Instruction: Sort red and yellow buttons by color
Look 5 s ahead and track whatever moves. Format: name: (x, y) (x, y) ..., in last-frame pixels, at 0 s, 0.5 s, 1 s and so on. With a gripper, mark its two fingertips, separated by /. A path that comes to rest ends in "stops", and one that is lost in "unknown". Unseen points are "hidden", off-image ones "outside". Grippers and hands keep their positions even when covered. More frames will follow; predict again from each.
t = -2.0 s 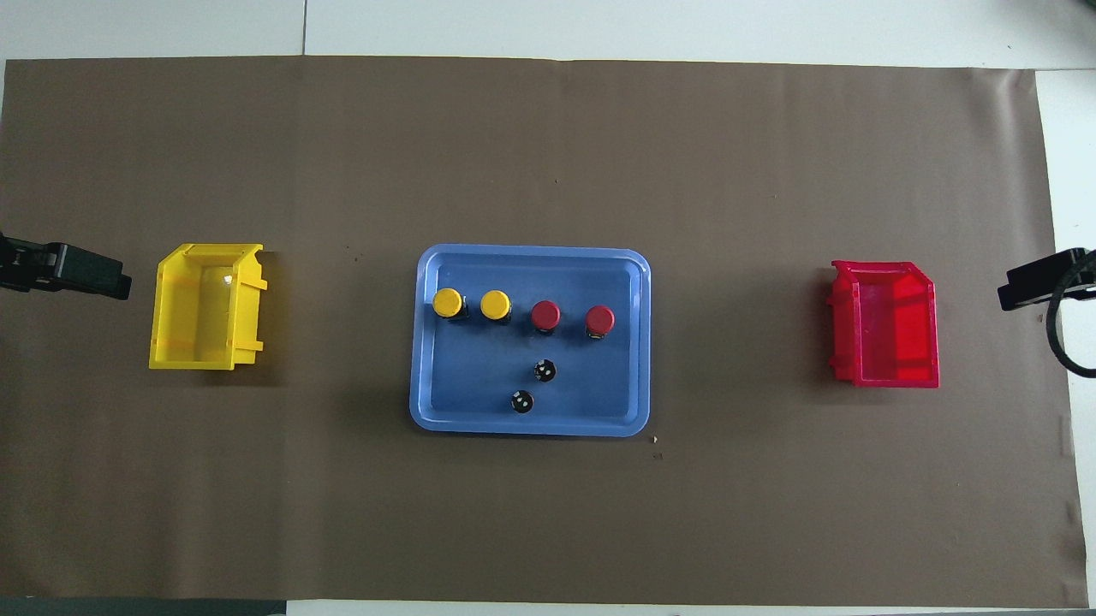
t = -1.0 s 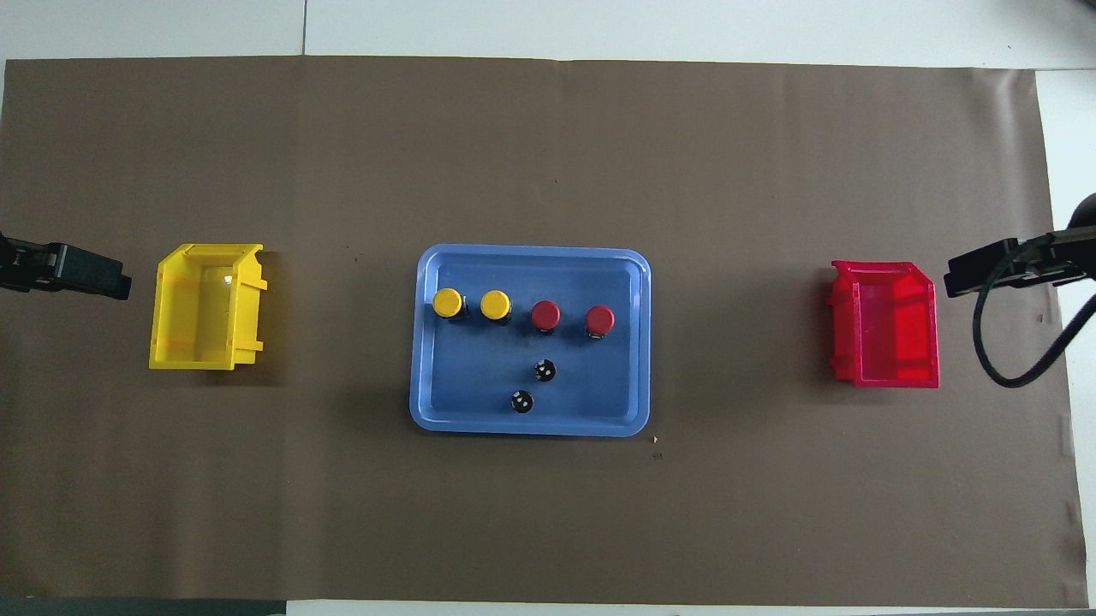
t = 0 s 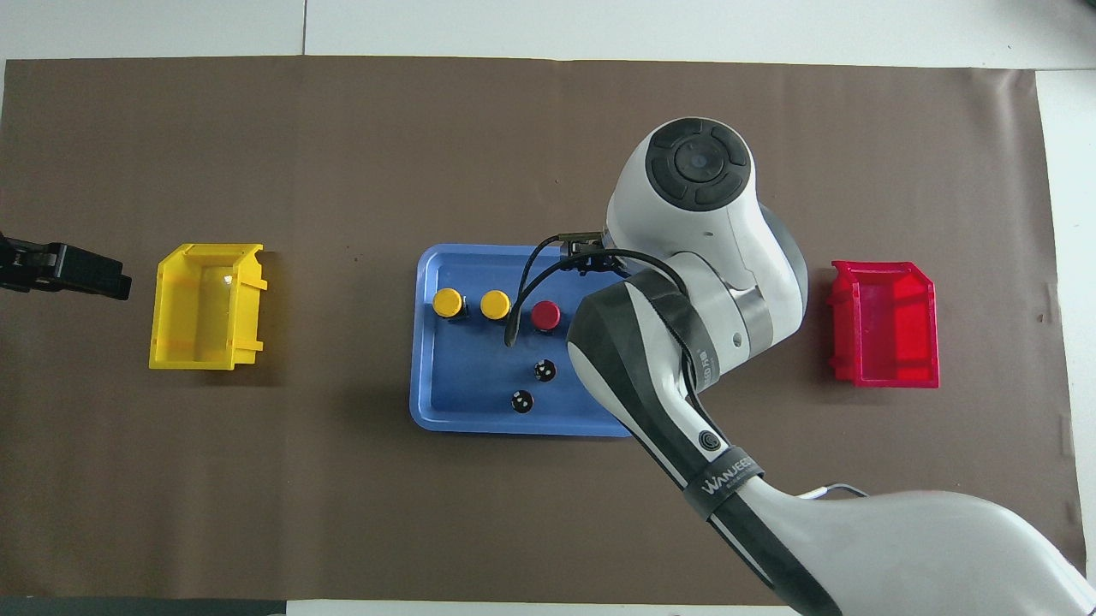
red button: hidden (599, 320) (599, 320) (599, 320) (767, 306) (893, 315) (895, 334) (886, 350) stops
yellow button: (449, 303) (449, 303) (449, 303) (449, 303) (449, 303) (449, 303) (449, 303) (449, 303) (449, 303) (437, 285) (319, 287)
robot's left gripper: (118, 287)/(24, 281) (118, 287)/(24, 281) (114, 287)/(20, 282) (108, 287)/(15, 282) (201, 260)/(116, 262) (437, 287)/(379, 295) (465, 288)/(415, 297) (468, 298)/(418, 305) (458, 302)/(431, 307) (449, 288)/(421, 293) (328, 278)/(295, 282)
robot's right gripper: (655, 267)/(586, 266) (639, 304)/(576, 305) (633, 315)/(582, 317) (619, 316)/(592, 317) (757, 279)/(724, 282) (956, 306)/(925, 312) (935, 322)/(906, 328) (909, 341)/(882, 347) (912, 342)/(880, 350) (943, 279)/(883, 296) (705, 257)/(640, 261)

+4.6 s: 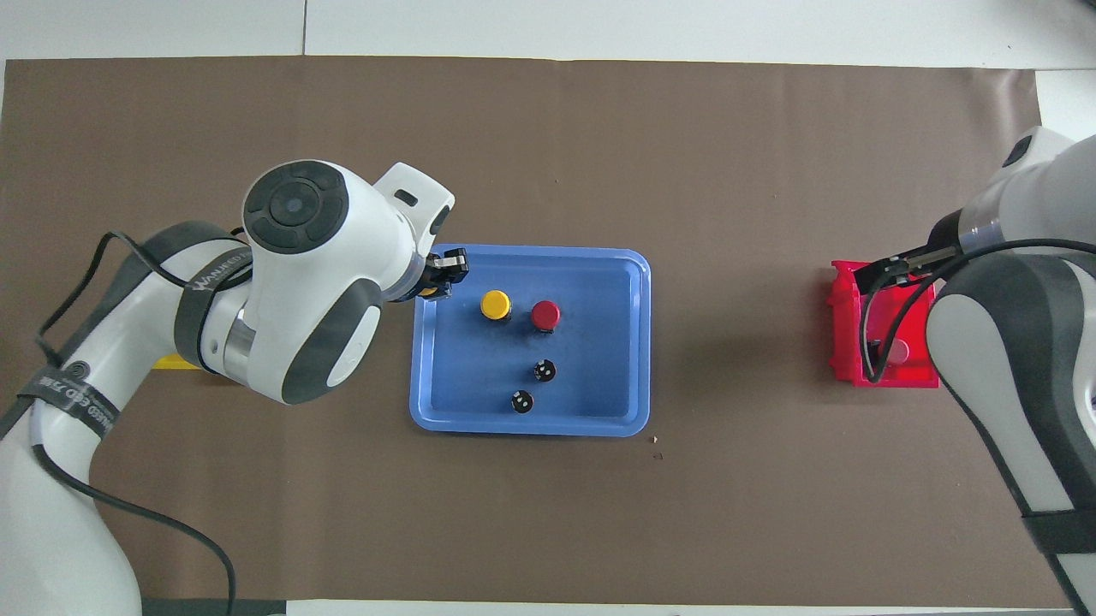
red button: (545, 317) hidden hidden hidden hidden hidden hidden (894, 277) (884, 298) (882, 309) (884, 310)
yellow button: (435, 282) (303, 288) (201, 297) (196, 315) (204, 327) (204, 327) (204, 327) hidden (204, 327) stops
robot's left gripper: (441, 281)/(412, 287) (306, 278)/(273, 281) (181, 288)/(150, 289) (187, 313)/(158, 315) (205, 328)/(176, 329) (213, 326)/(173, 328) (187, 300)/(122, 302) (420, 284)/(351, 280) (522, 299)/(459, 296) (523, 305)/(482, 307) (506, 299)/(480, 301)
robot's right gripper: (927, 269)/(866, 285) (675, 259)/(610, 261) (566, 281)/(508, 281) (571, 299)/(520, 299) (574, 310)/(529, 310) (566, 310)/(539, 310) (755, 244)/(722, 249) (939, 257)/(910, 266) (920, 290)/(893, 297) (903, 302)/(876, 310) (921, 294)/(875, 307)

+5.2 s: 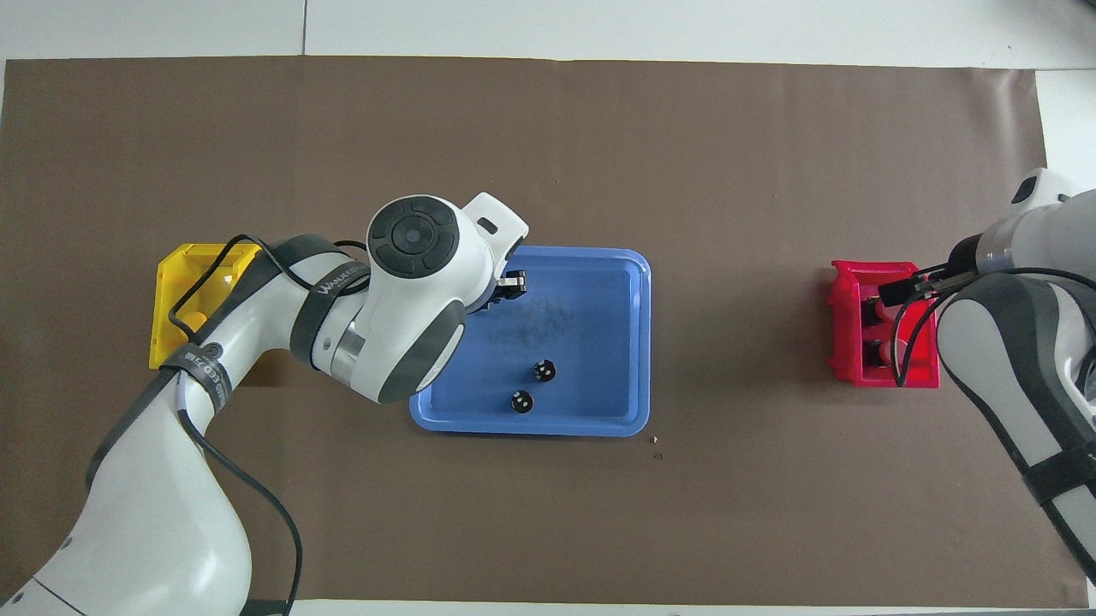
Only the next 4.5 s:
yellow button: (490, 294) (300, 249) (268, 260) (235, 271) (209, 281) stops
robot's left gripper: (491, 293)/(464, 295) (319, 243)/(290, 244) (218, 240)/(190, 240) (204, 264)/(176, 264) (214, 280)/(188, 280) (219, 281)/(193, 282) (221, 278)/(186, 279) (211, 262)/(170, 263) (159, 238)/(84, 234) (78, 258)/outside
robot's right gripper: (949, 273)/(886, 292) (1036, 260)/(951, 273) outside/(1037, 292) outside/(1053, 289) outside/(1041, 288) outside/(1040, 288) stops

